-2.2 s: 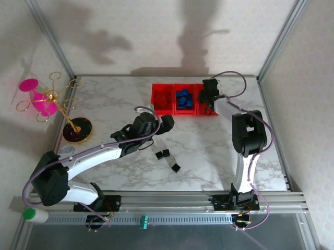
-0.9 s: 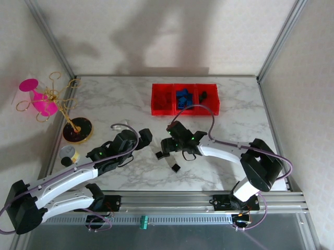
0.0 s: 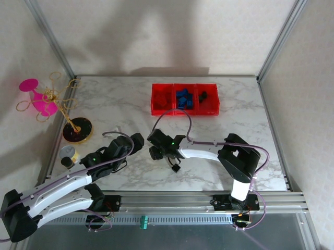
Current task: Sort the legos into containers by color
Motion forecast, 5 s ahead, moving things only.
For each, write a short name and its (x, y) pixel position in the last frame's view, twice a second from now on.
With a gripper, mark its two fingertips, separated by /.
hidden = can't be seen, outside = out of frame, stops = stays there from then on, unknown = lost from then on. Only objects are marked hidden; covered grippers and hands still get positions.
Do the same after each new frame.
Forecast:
robot's left gripper: (123, 144)/(139, 136) (121, 145)/(136, 136) (117, 147)/(133, 138) (118, 146)/(133, 137) (119, 145)/(134, 136) (133, 134)/(149, 127) (145, 125)/(162, 119) (141, 124)/(158, 118) (129, 137)/(145, 129) (123, 142)/(138, 133) (123, 143)/(138, 135)
robot's right gripper: (154, 153)/(162, 150) (151, 157)/(158, 153) (152, 157)/(159, 153) (153, 156)/(159, 153) (157, 146)/(163, 144) (194, 106)/(200, 107) (205, 89)/(212, 91) (197, 90)/(207, 92) (176, 121)/(188, 121) (163, 149)/(174, 147) (165, 153)/(172, 151)

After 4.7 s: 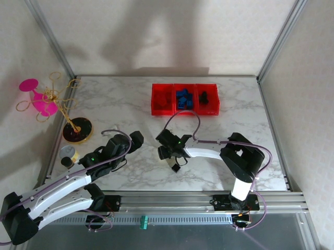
robot's left gripper: (123, 142)/(138, 134) (123, 143)/(138, 135) (128, 140)/(144, 132) (139, 129)/(155, 122) (143, 126)/(159, 119) (141, 124)/(157, 118) (132, 135)/(148, 129) (128, 143)/(143, 136) (126, 144)/(142, 137) (126, 145)/(142, 137) (132, 138)/(147, 131)
robot's right gripper: (163, 153)/(173, 151) (165, 153)/(171, 151) (172, 132)/(178, 132) (201, 100)/(206, 102) (205, 95)/(212, 97) (196, 95)/(205, 97) (178, 125)/(189, 124) (173, 163)/(184, 158) (172, 170)/(180, 166) (173, 167)/(178, 164) (179, 130)/(185, 130)

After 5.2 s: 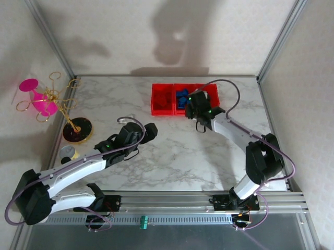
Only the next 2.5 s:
robot's left gripper: (137, 133)/(153, 126) (144, 128)/(160, 122) (137, 122)/(154, 116) (95, 119)/(113, 109) (84, 122)/(102, 113) (90, 125)/(107, 119)
robot's right gripper: (189, 110)/(195, 111) (203, 95)/(209, 97) (203, 92)/(216, 96) (219, 110)/(238, 113) (226, 117)/(244, 121) (223, 120)/(241, 121)

